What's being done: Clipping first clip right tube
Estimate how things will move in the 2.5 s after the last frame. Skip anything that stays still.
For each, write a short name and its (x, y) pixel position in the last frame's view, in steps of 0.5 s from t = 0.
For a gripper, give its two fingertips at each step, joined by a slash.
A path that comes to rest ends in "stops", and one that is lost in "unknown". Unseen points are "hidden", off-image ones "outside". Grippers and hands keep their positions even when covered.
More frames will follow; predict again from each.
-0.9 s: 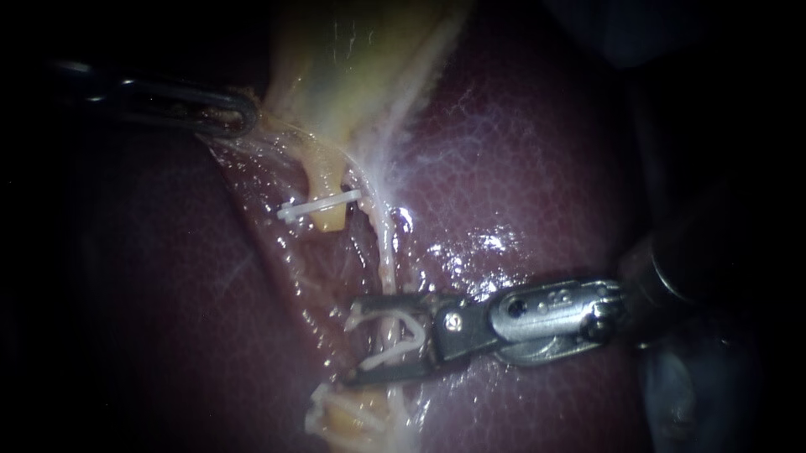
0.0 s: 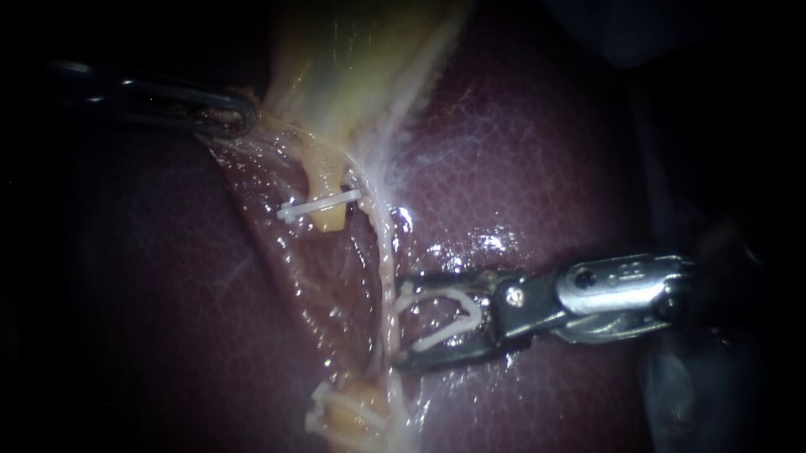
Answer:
white surgical clip: (441, 320) (424, 320) (408, 320) (390, 341) (382, 359) (387, 361)
right gripper: (399, 284)/(392, 362) (385, 291)/(380, 361) (372, 298)/(368, 360) (349, 325)/(354, 385) (333, 352)/(345, 402) (332, 364)/(345, 399)

